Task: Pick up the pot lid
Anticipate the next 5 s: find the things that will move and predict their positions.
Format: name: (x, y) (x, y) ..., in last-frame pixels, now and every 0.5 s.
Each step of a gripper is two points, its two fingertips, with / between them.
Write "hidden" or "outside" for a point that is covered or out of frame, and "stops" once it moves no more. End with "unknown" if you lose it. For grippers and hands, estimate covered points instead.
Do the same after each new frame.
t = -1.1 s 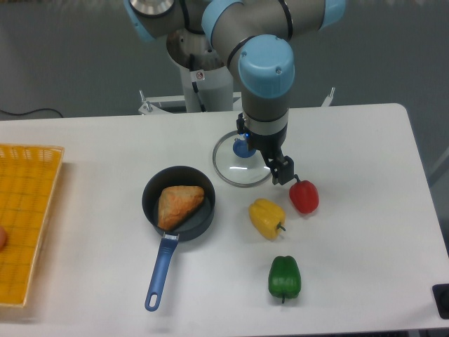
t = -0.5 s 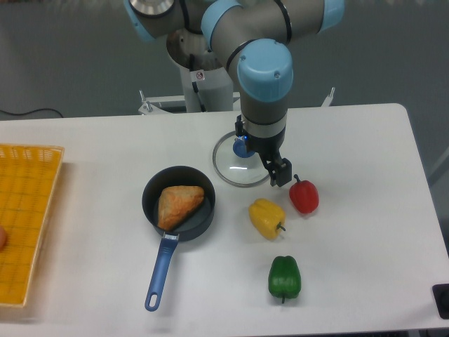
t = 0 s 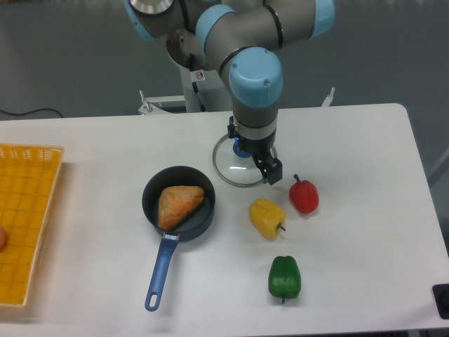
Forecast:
gripper: (268, 180)/(246, 149) (261, 170)/(240, 142) (263, 167)/(242, 140) (264, 166)/(243, 141) (262, 165)/(241, 140) (256, 163)/(240, 138) (254, 160)/(240, 135) (254, 159)/(240, 133) (253, 161)/(240, 135) (252, 163)/(239, 137) (250, 161)/(238, 138)

